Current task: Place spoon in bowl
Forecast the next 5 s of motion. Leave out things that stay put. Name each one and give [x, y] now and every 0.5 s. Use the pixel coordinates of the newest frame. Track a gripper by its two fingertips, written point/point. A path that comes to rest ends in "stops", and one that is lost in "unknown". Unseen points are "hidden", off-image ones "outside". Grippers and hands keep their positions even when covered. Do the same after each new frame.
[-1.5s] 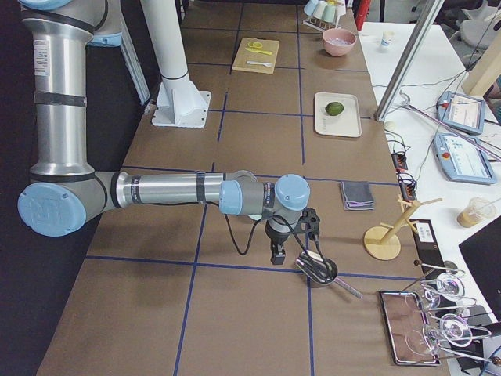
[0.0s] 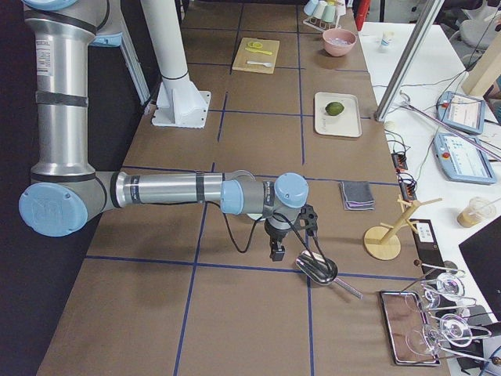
light green bowl: [261, 208] [261, 208] [261, 208] [263, 203] [268, 190] [268, 141] [268, 113] [269, 108] stops
robot's right gripper: [270, 230]/[273, 256] [269, 216]/[270, 239] [258, 207]/[259, 227] [258, 213]/[258, 227] [268, 200]/[268, 201] [267, 146]/[266, 147] [265, 116]/[265, 116] [266, 113]/[266, 113] [266, 114]/[265, 114] [266, 115]/[265, 118] [269, 107]/[265, 120]

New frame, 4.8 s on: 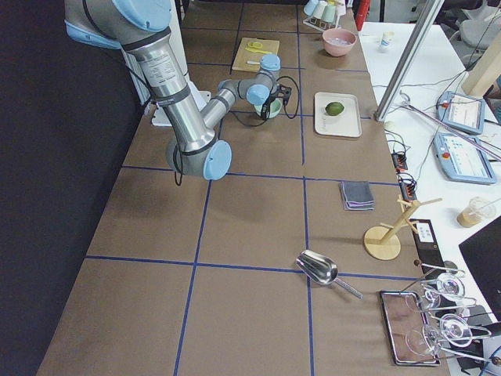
robot's left gripper: outside outside/[267, 2] [271, 13]/[267, 17] [272, 34]/[267, 40] [267, 51]/[261, 58] [267, 55]/[262, 63] [266, 59]/[263, 65] [264, 62]/[263, 64] [263, 62]/[263, 64] [262, 63]/[261, 64] [262, 75]/[261, 76]
robot's right gripper: [267, 110]/[264, 120] [275, 109]/[270, 126] [274, 139]/[271, 158] [271, 163]/[269, 184] [266, 191]/[267, 214] [265, 197]/[267, 220] stops

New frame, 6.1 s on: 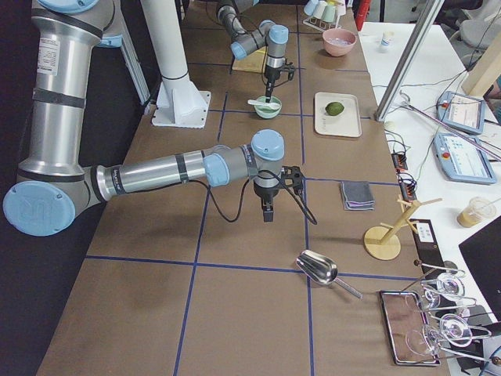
robot's left gripper: [270, 99]/[269, 101] [272, 92]/[270, 99] [274, 68]/[271, 76] [284, 31]/[279, 38] outside/[282, 5] outside outside outside outside outside outside
robot's right gripper: [265, 196]/[267, 219] [265, 196]/[268, 219] [265, 201]/[267, 224] [264, 213]/[266, 238] [261, 219]/[263, 244] [260, 220]/[261, 246] [259, 221]/[260, 247] [259, 221]/[260, 247] [259, 221]/[260, 247] [256, 225]/[257, 251] [257, 225]/[257, 251]

